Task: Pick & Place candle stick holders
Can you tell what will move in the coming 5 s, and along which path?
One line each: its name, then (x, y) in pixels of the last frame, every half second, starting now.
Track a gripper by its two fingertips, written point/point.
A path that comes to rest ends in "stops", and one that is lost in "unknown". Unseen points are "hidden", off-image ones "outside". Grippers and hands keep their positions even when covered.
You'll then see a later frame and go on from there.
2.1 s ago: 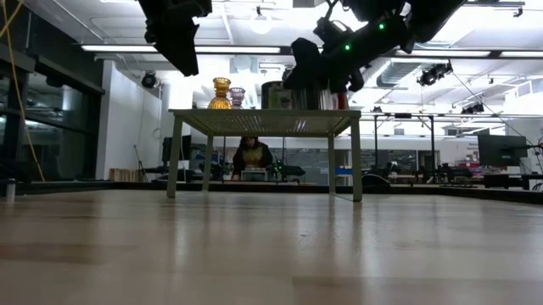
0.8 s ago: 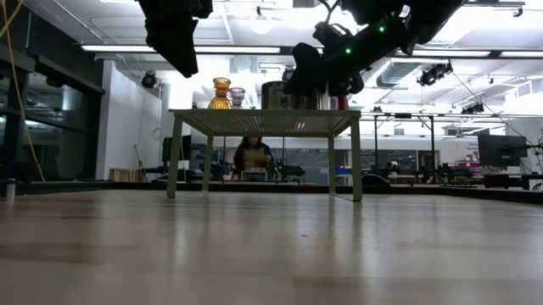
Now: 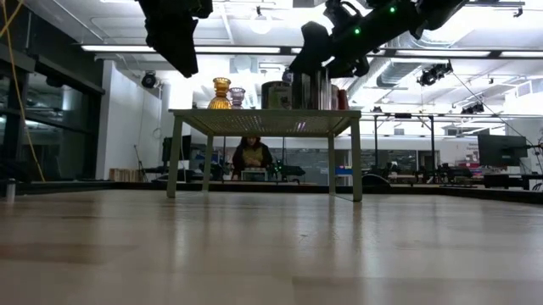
robot's left gripper: (191, 76)/(196, 72) (191, 76)/(197, 72) (194, 75)/(200, 70) (185, 78)/(190, 70) (136, 76)/(145, 62) (33, 69)/(58, 60) outside outside outside outside outside
robot's right gripper: (290, 69)/(313, 76) (295, 54)/(317, 64) (317, 21)/(337, 36) (341, 14)/(355, 33) (346, 21)/(358, 39) (349, 27)/(358, 43) (350, 23)/(355, 40) (350, 24)/(355, 41) stops

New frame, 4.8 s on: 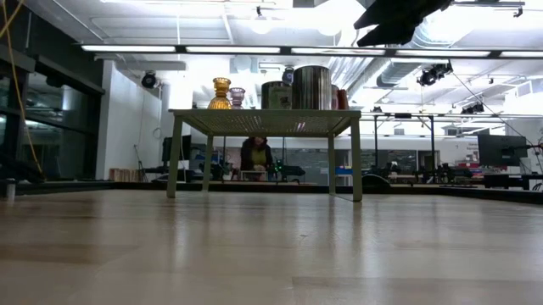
large pink ribbed glass candlestick holder: hidden hidden hidden hidden hidden (214, 83) (235, 50) (243, 55) (251, 63) (254, 81) (248, 85)
robot's left gripper: outside outside outside outside (119, 67)/(123, 64) (211, 67)/(214, 65) (221, 29)/(224, 27) (232, 40)/(234, 38) (236, 47)/(238, 46) (245, 62)/(247, 61) (239, 68)/(240, 67)

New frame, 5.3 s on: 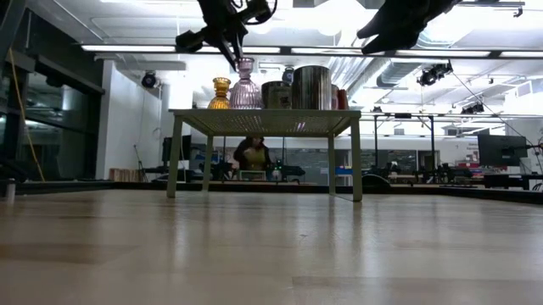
robot's left gripper: (238, 69)/(239, 69) (239, 73)/(241, 73) (239, 76)/(241, 75) (238, 76)/(242, 75) (242, 77)/(251, 72) (242, 78)/(251, 73) (244, 78)/(253, 74) (253, 69)/(261, 65) (248, 28)/(253, 23) outside (177, 16)/(178, 9)
robot's right gripper: (356, 37)/(360, 52) (356, 37)/(360, 52) (357, 35)/(360, 51) (358, 37)/(361, 53) (359, 38)/(361, 53) (359, 39)/(362, 54) (359, 40)/(362, 55) (360, 42)/(363, 56) (370, 20)/(374, 41) outside/(392, 23) outside/(403, 24)

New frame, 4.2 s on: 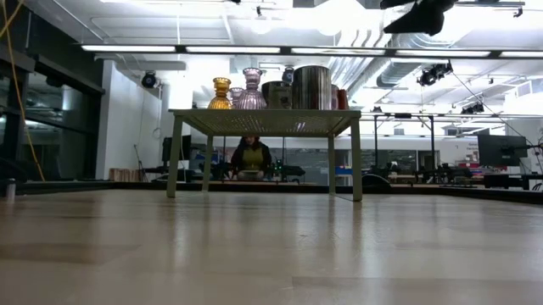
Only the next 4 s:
robot's left gripper: (239, 5)/(244, 0) (199, 3)/outside (156, 29)/(158, 21) (130, 60)/(130, 51) (149, 81)/(149, 71) (149, 96)/(149, 86) (147, 91)/(144, 82) stops
robot's right gripper: (377, 9)/(380, 32) outside/(406, 24) outside/(384, 29) outside/(403, 42) (423, 22)/(409, 63) (414, 64)/(407, 99) (413, 82)/(408, 111) stops

